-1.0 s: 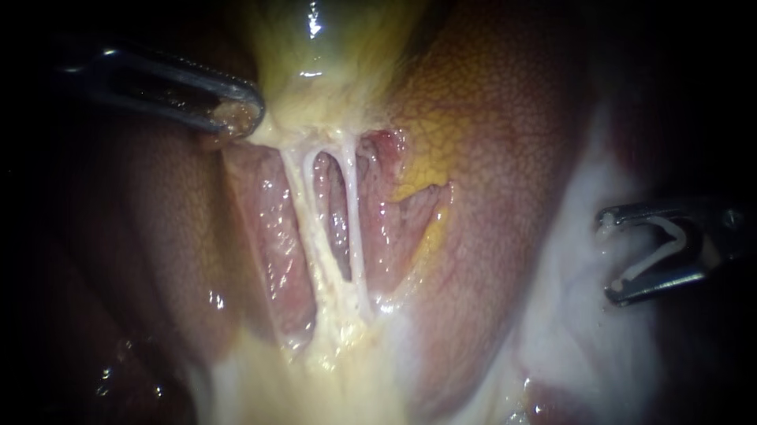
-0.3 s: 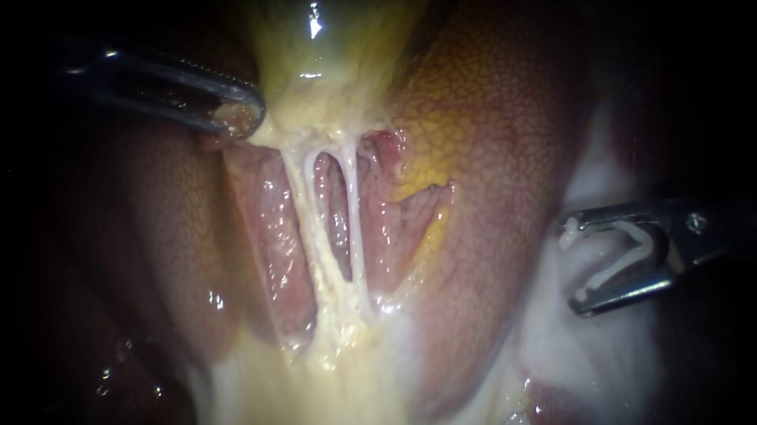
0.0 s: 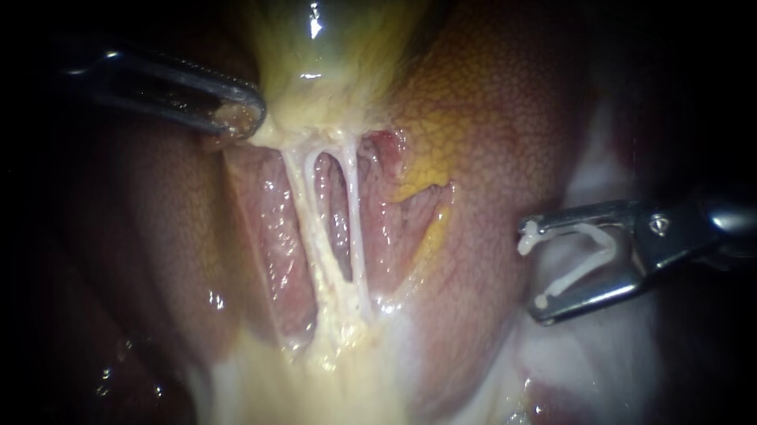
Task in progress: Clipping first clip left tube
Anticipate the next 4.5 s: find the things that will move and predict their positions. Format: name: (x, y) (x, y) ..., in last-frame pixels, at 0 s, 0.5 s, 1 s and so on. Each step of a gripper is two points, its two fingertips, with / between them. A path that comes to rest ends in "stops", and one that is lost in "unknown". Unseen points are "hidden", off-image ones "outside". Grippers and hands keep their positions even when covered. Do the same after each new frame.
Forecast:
white surgical clip: (572, 256) (497, 251) (440, 254) (402, 262) (381, 267) (377, 255) (368, 257) (338, 290) (337, 318) (329, 321)
right gripper: (520, 227)/(532, 313) (444, 221)/(459, 309) (388, 224)/(402, 312) (355, 236)/(369, 319) (337, 242)/(352, 323) (338, 229)/(354, 307) (330, 234)/(339, 312) (287, 273)/(323, 353) (284, 301)/(323, 379) (276, 327)/(293, 359)

